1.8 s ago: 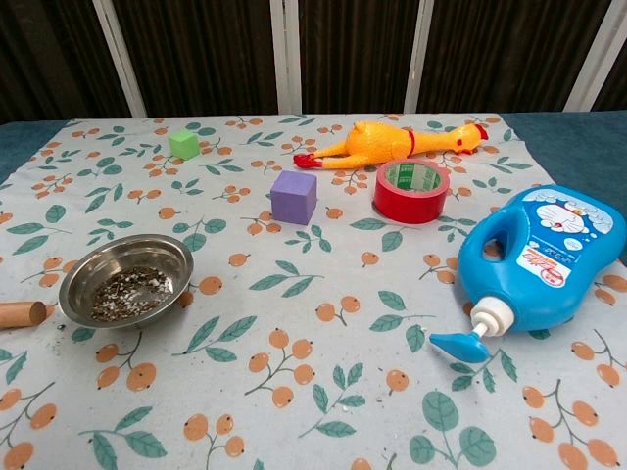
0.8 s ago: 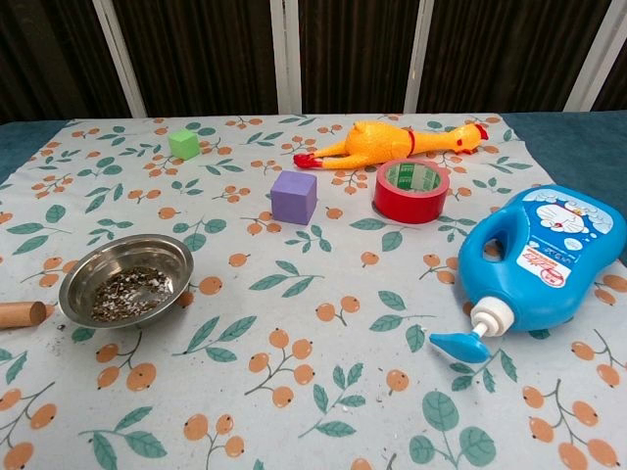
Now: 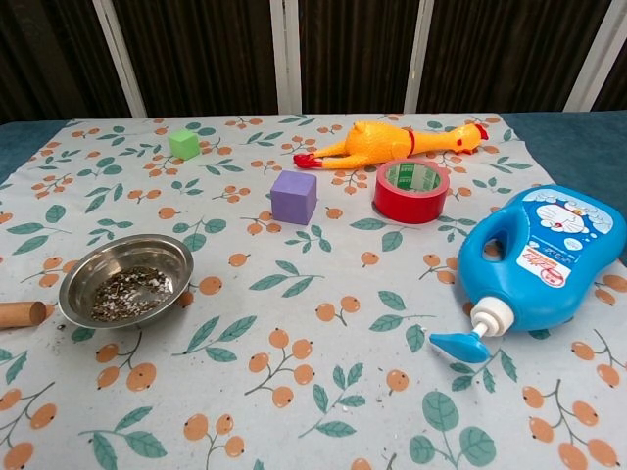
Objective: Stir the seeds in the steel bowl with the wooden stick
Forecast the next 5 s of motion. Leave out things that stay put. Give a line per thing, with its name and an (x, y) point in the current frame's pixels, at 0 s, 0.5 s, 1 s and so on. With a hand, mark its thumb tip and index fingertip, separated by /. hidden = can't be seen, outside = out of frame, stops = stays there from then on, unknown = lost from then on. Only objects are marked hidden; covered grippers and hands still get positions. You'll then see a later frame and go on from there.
wooden stick: (20, 314) (20, 314) (20, 314) (20, 313) (23, 304) (18, 219) (38, 126) (85, 103) (101, 116) (96, 139) (106, 170)
left robot hand: outside outside outside (0, 332)/(10, 306) (3, 323)/(14, 298) (2, 237)/(8, 209) (40, 84)/(30, 62) (85, 23)/(88, 7) (83, 45)/(104, 29) (76, 81)/(99, 61) (90, 119)/(111, 98)

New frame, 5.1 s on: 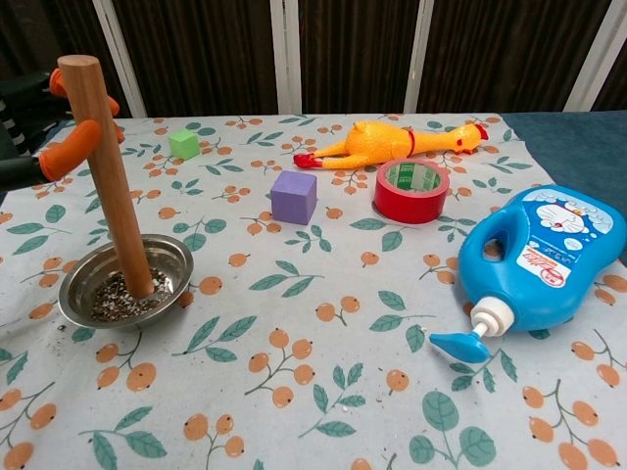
wooden stick: (110, 176) (116, 191) (119, 185) (120, 152) (114, 188) (100, 195) (110, 174) (119, 106) (98, 111) (76, 168) (71, 211)
left robot hand: (94, 126)/(115, 106) (102, 148)/(122, 124) (106, 142)/(127, 118) (104, 104)/(127, 81) (101, 145)/(122, 120) (84, 158)/(106, 131) (92, 131)/(117, 108) (107, 47)/(126, 23) (123, 95)/(118, 67) (117, 156)/(118, 134) (121, 202)/(133, 163)

